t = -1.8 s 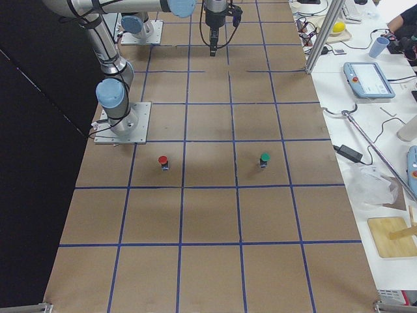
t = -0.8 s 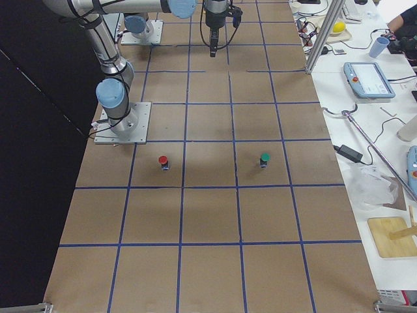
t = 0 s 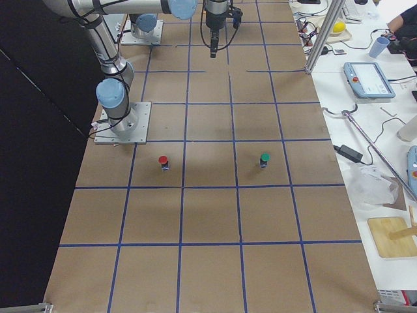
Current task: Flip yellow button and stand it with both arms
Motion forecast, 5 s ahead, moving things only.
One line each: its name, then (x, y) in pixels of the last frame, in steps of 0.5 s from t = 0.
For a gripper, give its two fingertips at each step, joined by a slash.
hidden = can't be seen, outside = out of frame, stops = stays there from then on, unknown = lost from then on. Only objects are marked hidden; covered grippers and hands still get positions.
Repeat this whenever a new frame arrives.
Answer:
robot's left gripper: outside outside (211, 0)/(207, 6) (212, 5)/(208, 11) (210, 6)/(207, 12) (209, 6)/(207, 12) (209, 8)/(207, 11) (210, 7)/(209, 10) (214, 9)/(213, 11) (217, 17)/(216, 16) (217, 14)/(217, 10)
robot's right gripper: (214, 44)/(213, 58) (214, 45)/(213, 58) (214, 45)/(213, 58) (214, 45)/(213, 58) (216, 44)/(215, 57) (216, 44)/(215, 57) (217, 44)/(216, 58) (217, 45)/(216, 59) (218, 48)/(216, 62) (222, 44)/(213, 58) (227, 34)/(212, 45)

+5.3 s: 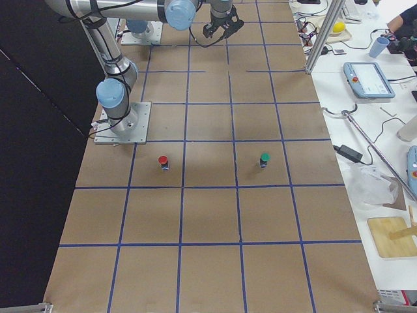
yellow push button: hidden hidden hidden hidden hidden hidden hidden hidden hidden (218, 58) (218, 90)
robot's left gripper: (218, 6)/outside outside outside outside outside outside outside outside (215, 4)/outside (219, 12)/(223, 3) (221, 6)/(225, 4)
robot's right gripper: (227, 24)/(212, 36) (229, 1)/(212, 15) outside/(208, 7) outside/(207, 5) outside/(207, 4) outside/(211, 2) outside/(212, 1) outside/(215, 4) (229, 24)/(222, 30) (222, 56)/(217, 63) (218, 96)/(213, 102)

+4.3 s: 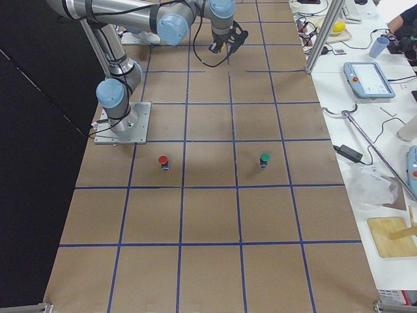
yellow push button: (218, 47) (218, 79) (218, 111) (217, 133) (217, 145) (216, 157) (217, 159) stops
robot's left gripper: (218, 10)/outside (221, 10)/(226, 6) outside/(223, 1) outside outside outside outside outside outside stops
robot's right gripper: (225, 44)/(220, 51) (219, 84)/(214, 90) (222, 115)/(217, 120) (222, 139)/(217, 143) (220, 151)/(214, 154) (220, 157)/(214, 159) (220, 158)/(214, 160) (221, 161)/(215, 163) (222, 158)/(212, 163) (223, 151)/(211, 158) (224, 136)/(213, 145)

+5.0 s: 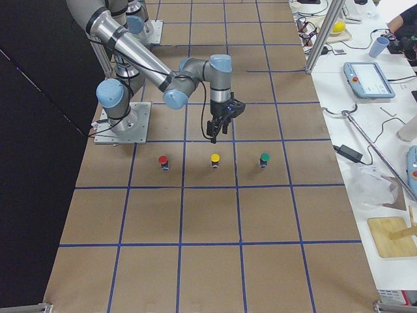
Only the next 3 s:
robot's right gripper: (224, 135)/(213, 144) (220, 108)/(211, 120) (222, 70)/(216, 83) (209, 49)/(205, 62) stops

